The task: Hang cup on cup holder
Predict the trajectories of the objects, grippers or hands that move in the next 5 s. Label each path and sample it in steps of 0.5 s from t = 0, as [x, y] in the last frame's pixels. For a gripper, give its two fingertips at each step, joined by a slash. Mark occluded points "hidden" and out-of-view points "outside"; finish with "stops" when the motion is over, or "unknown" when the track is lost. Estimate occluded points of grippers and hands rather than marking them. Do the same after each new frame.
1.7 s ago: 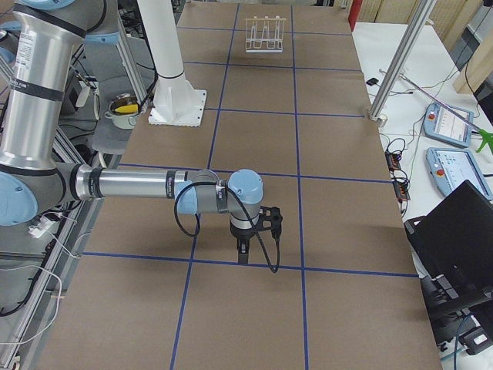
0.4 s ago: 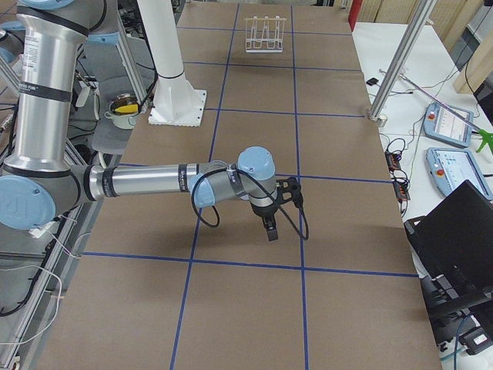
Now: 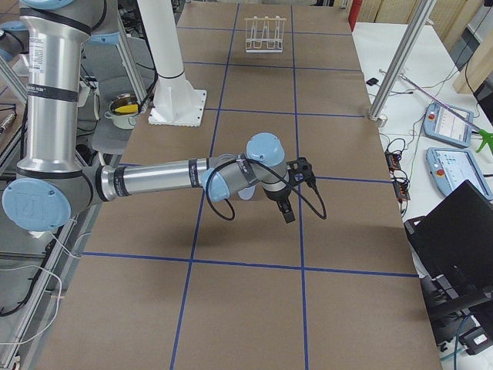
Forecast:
light blue cup: [246, 186] [246, 186] [246, 186] [246, 186] [245, 185] [245, 185] hidden hidden hidden hidden [253, 18]
robot's left gripper: outside outside outside outside outside outside outside outside outside [285, 9]/outside [271, 8]/outside
robot's right gripper: [280, 193]/[290, 216] [278, 168]/[289, 189] [263, 164]/[272, 182] [249, 178]/[256, 195] [246, 183]/[251, 195] [248, 188]/[249, 189] [254, 174]/[255, 175] [273, 134]/[274, 135] [277, 89]/[278, 90] [269, 57]/[269, 58] [255, 34]/[256, 35]

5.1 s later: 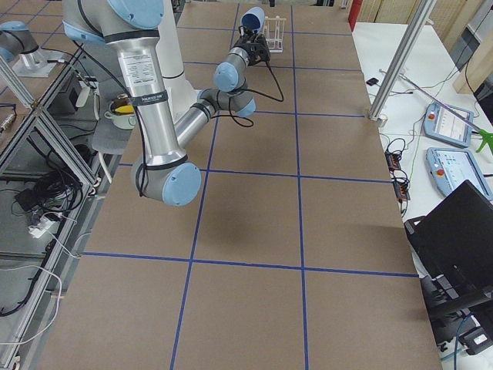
light blue cup: [253, 18] [255, 19] [257, 20] [254, 18] [249, 14] [246, 12] stops
robot's left gripper: [270, 9]/outside [264, 13]/outside [261, 15]/outside [254, 16]/outside [251, 15]/outside [250, 14]/outside [248, 17]/outside [246, 17]/outside [246, 18]/outside stops
robot's right gripper: [255, 32]/[255, 33] [259, 32]/[259, 33] [261, 33]/[261, 34] [256, 27]/[257, 28] [250, 25]/[251, 26] stops

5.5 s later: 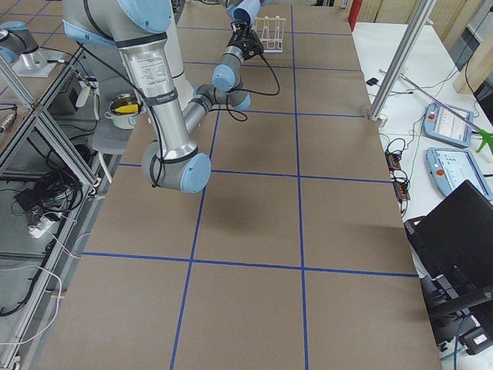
light blue cup: [246, 10] [246, 10] [246, 10] [247, 10] [256, 12] [267, 15] [276, 14] [284, 8] [291, 3] stops
robot's left gripper: [247, 17]/[249, 1] [246, 16]/[248, 1] [246, 15]/outside [248, 15]/outside [252, 17]/[253, 1] [264, 21]/[264, 7] [279, 14]/[278, 5] outside outside outside outside/[289, 2]
robot's right gripper: [248, 23]/[249, 24] [245, 19]/[253, 34] [249, 29]/[258, 49] [275, 55]/[281, 77] [300, 95]/[304, 116] [306, 148]/[313, 169] [298, 199]/[308, 221] [287, 225]/[298, 249] [282, 230]/[294, 253] stops

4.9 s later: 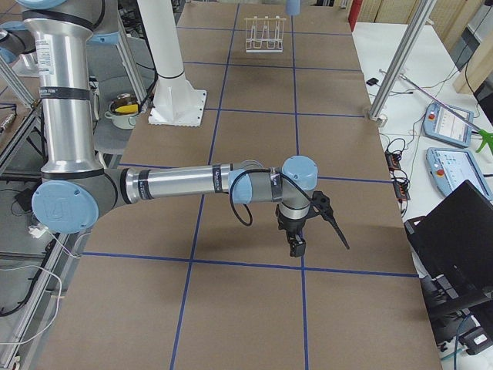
light blue cup: [293, 5] [288, 8] [284, 11] [280, 14] [279, 17] [278, 20] [279, 22] [279, 25] [284, 30] [282, 32] [281, 35]
robot's left gripper: outside/[290, 1] [289, 7]/[286, 11] [284, 8]/[281, 13] [281, 9]/[277, 13] [280, 10]/[277, 15] [279, 14]/[275, 18] [279, 16]/[275, 21] [281, 20]/[277, 25] [285, 25]/[281, 30] [285, 25]/[280, 31] [287, 21]/[282, 27]

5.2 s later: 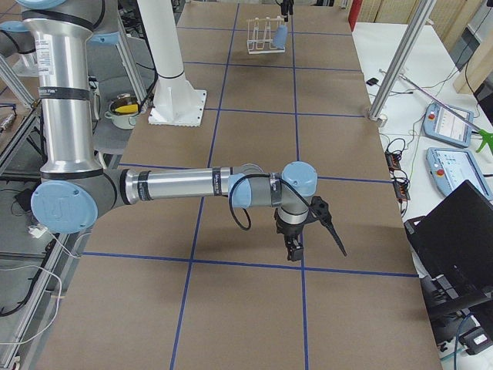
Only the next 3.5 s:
robot's left gripper: [290, 15]/[285, 22] outside/[286, 2] outside outside outside outside stops
robot's right gripper: [280, 233]/[290, 258] [273, 240]/[283, 264] [272, 244]/[281, 270] [275, 243]/[283, 269] [277, 239]/[283, 265] stops

